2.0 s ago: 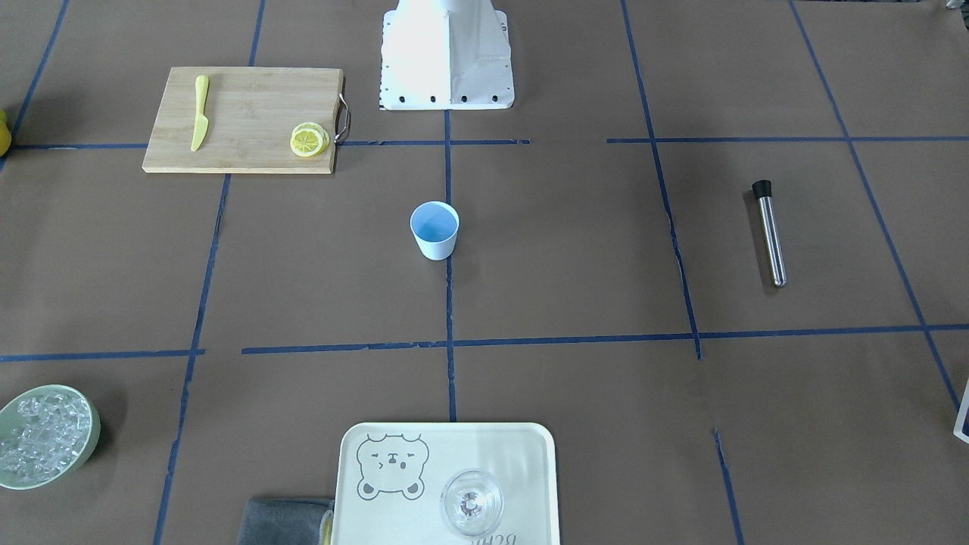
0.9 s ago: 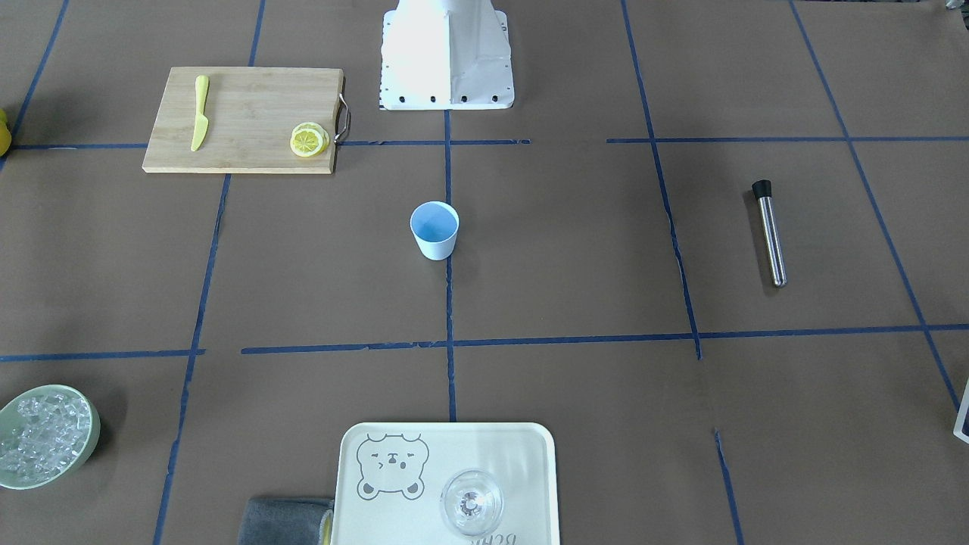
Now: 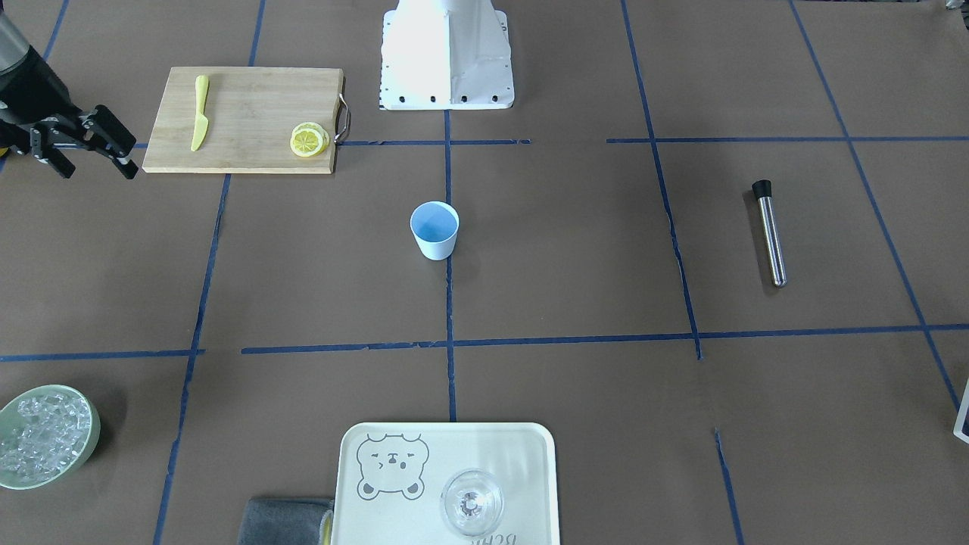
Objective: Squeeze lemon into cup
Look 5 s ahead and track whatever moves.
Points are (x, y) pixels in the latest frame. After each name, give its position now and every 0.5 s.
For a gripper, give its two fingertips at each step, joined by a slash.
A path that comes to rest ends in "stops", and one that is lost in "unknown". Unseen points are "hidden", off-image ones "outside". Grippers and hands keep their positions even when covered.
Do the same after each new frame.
robot's right gripper: (133, 175)/(74, 175) (221, 141)/(166, 141) (276, 127)/(224, 129) (316, 132)/(267, 133) (324, 133)/(276, 134) (326, 135)/(278, 135) (330, 136)/(283, 137) stops

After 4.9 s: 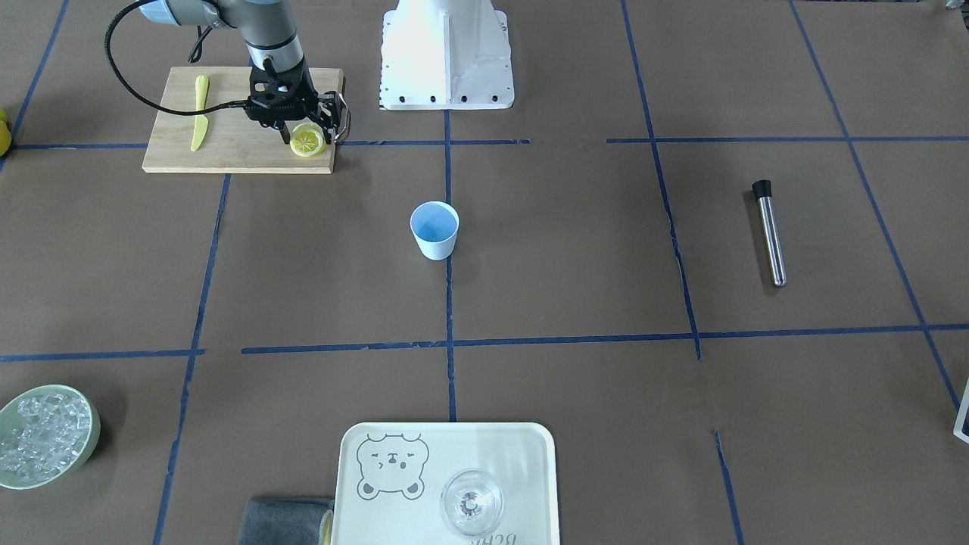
lemon slice: (306, 142) (306, 141) (306, 140) (306, 138) (307, 136) (322, 137) (336, 137) (362, 146) (399, 172) (419, 197) (425, 214)
robot's right gripper: (326, 142)/(287, 142) (324, 143)/(290, 143) (323, 144)/(291, 144) (320, 144)/(296, 144) (322, 141)/(297, 142) (320, 144)/(295, 145) (338, 151)/(312, 151) (376, 149)/(349, 148) (422, 183)/(395, 182) (441, 210)/(415, 208) (444, 217)/(415, 215)

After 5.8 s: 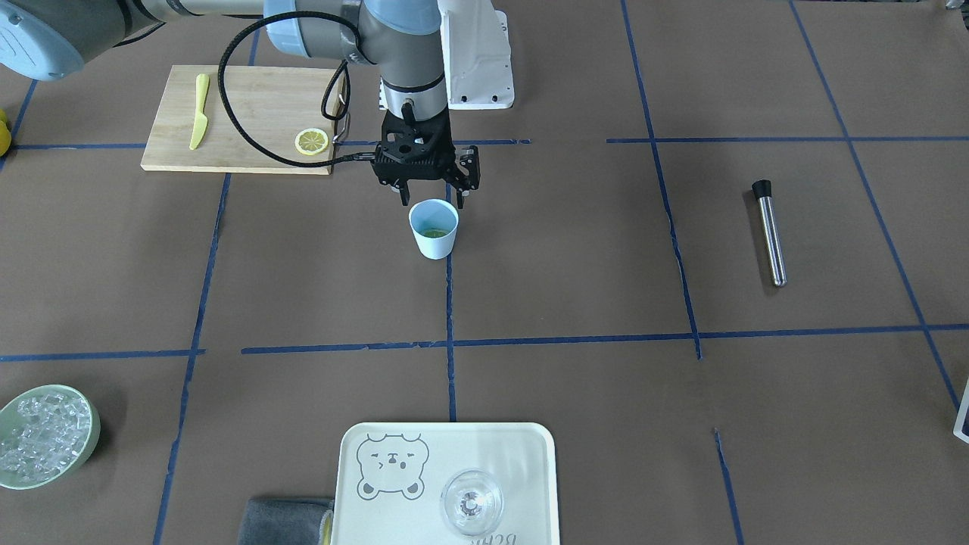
robot's left gripper: outside outside outside outside outside/(932, 205) (910, 223)/(850, 214) (849, 239)/(795, 230) (814, 243)/(763, 234) (811, 251)/(762, 242) (813, 258)/(764, 250) (810, 257)/(761, 252)
robot's right gripper: (456, 205)/(408, 203) (458, 203)/(403, 201) (385, 231)/(323, 228) (224, 271)/(148, 276) (74, 277)/outside outside outside outside outside stops

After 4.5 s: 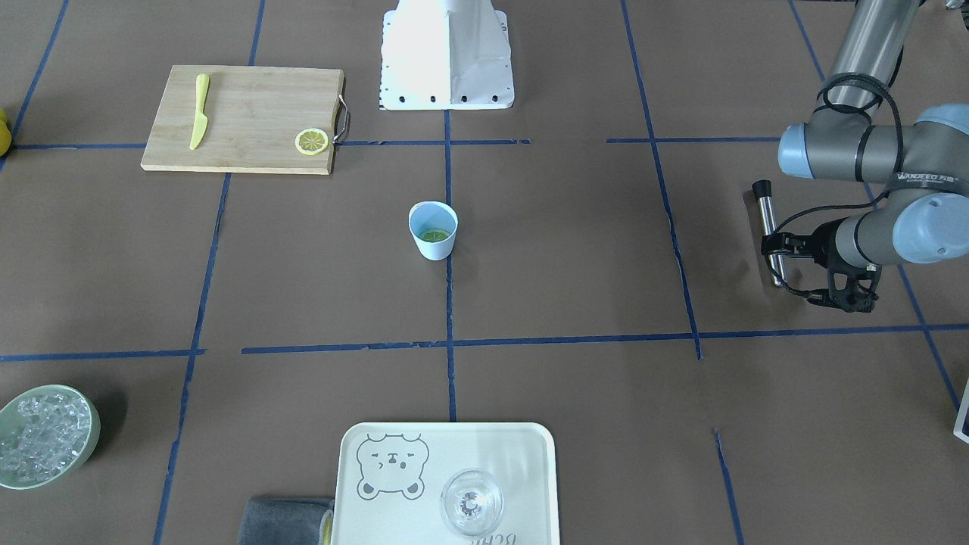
steel muddler with black tip: (769, 233) (769, 233) (769, 233) (769, 233) (771, 234) (772, 235) (717, 227) (649, 218) (581, 208) (534, 201) (488, 194)
robot's left gripper: (813, 258)/(764, 250) (810, 257)/(762, 252) (802, 255)/(754, 251) (792, 254)/(758, 251) (779, 251)/(764, 249) (778, 252)/(760, 249) (768, 262)/(746, 258) (706, 249)/(683, 240) (591, 223)/(569, 211) (501, 199)/(481, 185) (475, 189)/(455, 177)

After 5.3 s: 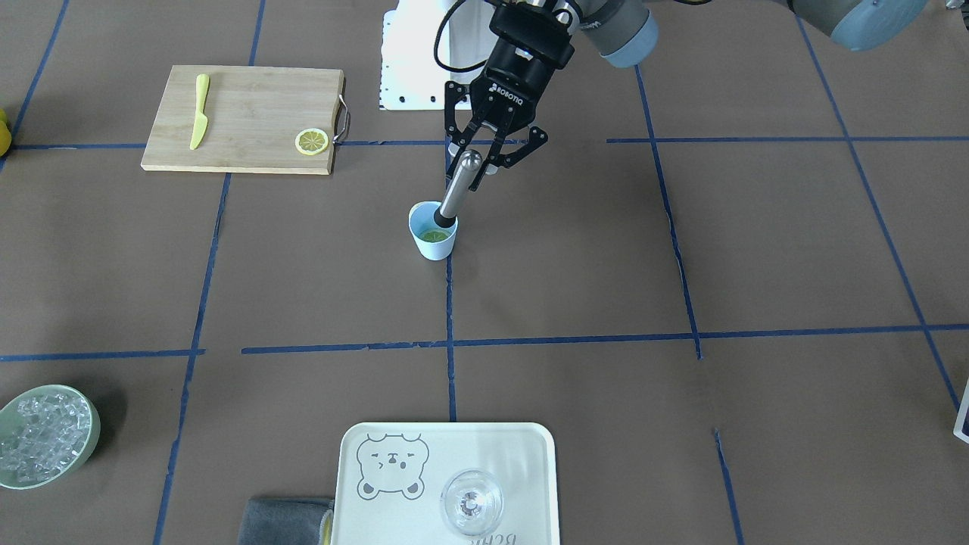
steel muddler with black tip: (457, 189) (449, 196) (440, 203) (433, 209) (430, 207) (428, 203) (428, 200) (438, 203) (518, 213) (614, 222) (691, 209)
robot's left gripper: (467, 194)/(447, 183) (445, 204)/(427, 195) (447, 217)/(429, 208) (439, 212)/(421, 203) (434, 214)/(418, 206) (428, 205)/(411, 195) (430, 201)/(413, 191) (445, 211)/(426, 200) (499, 225)/(479, 212) (627, 233)/(605, 221) (728, 210)/(707, 199)

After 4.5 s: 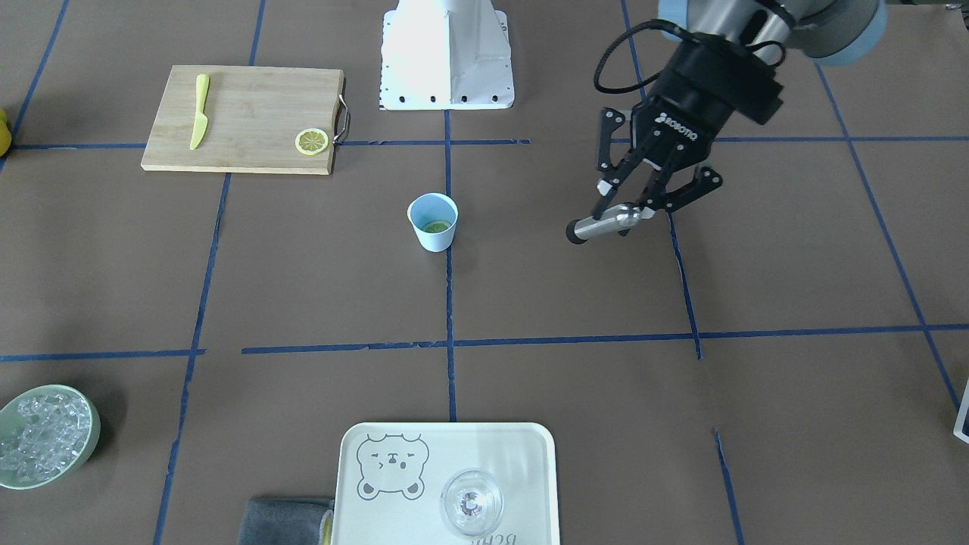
steel muddler with black tip: (609, 223) (685, 210) (762, 197) (798, 193) (771, 202) (740, 212) (741, 222) (742, 226) stops
robot's left gripper: (617, 235)/(596, 222) (723, 210)/(701, 199) (800, 213)/(777, 208) (829, 205)/(808, 207) (758, 227)/(740, 229) (745, 233)/(728, 234) (754, 240)/(738, 242) (757, 249)/(740, 250) (776, 252)/(736, 256) (835, 261)/(774, 264) outside/(939, 247)

